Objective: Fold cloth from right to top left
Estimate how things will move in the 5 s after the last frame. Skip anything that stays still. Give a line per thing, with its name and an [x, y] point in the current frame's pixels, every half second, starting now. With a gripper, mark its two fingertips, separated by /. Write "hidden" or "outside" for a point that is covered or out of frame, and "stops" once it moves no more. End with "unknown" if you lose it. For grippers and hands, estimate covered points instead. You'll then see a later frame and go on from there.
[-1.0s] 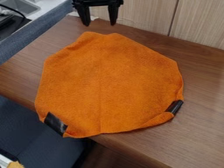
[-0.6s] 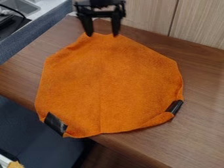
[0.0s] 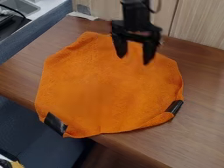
orange cloth with black tape: [106, 85] [106, 85] [106, 85] [104, 84] [101, 83] [97, 78] [91, 71] [87, 70] [84, 68] stops
black robot gripper: [121, 58]/[146, 64] [137, 78]/[159, 91] [146, 98]/[166, 115] [148, 100]/[161, 110] [150, 101]/[156, 105] [141, 83]/[146, 84] [127, 51]/[131, 52] [109, 59]/[113, 60] [101, 59]/[109, 60] [94, 52]/[112, 55] [90, 48]/[113, 53]

